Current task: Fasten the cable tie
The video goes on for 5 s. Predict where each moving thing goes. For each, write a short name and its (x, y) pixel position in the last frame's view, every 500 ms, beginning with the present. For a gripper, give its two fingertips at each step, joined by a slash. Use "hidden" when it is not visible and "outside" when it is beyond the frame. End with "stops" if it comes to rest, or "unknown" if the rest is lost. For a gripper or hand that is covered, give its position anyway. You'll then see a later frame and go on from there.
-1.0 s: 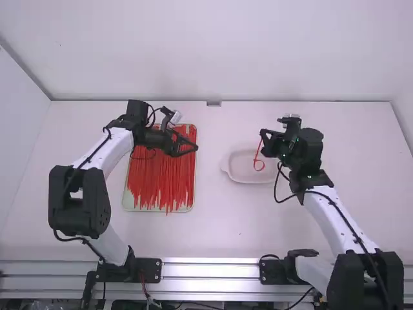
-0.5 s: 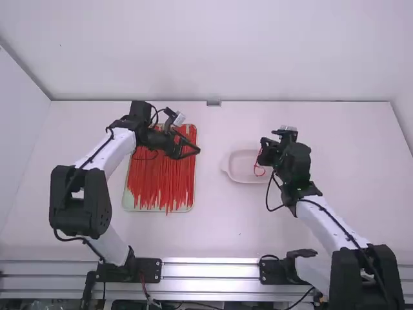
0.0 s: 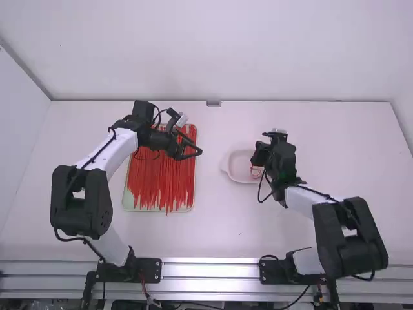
robot's left gripper: (194, 143)/(202, 152) (193, 142)/(202, 152) (189, 143)/(200, 152) (187, 142)/(199, 151) (172, 140)/(191, 145) (164, 145)/(185, 148) (164, 145)/(185, 148) (162, 144)/(183, 147) (146, 141)/(165, 143) (133, 142)/(144, 143) (135, 163)/(137, 163)
robot's right gripper: (258, 142)/(258, 142) (247, 139)/(267, 142) (246, 140)/(269, 143) (251, 146)/(276, 148) (257, 151)/(284, 153) (253, 155)/(280, 156) (253, 155)/(281, 156) (256, 152)/(282, 154) (282, 167)/(303, 169) (285, 185)/(295, 186) (294, 178)/(297, 178)

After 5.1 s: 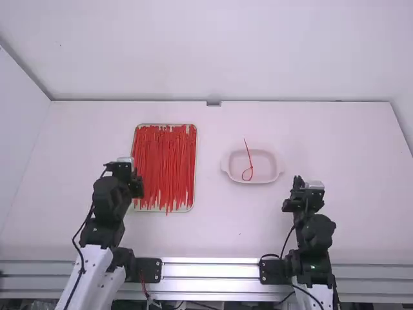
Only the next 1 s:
robot's left gripper: (136, 168)/(136, 168) (139, 186)/(139, 186) (136, 180)/(136, 180)

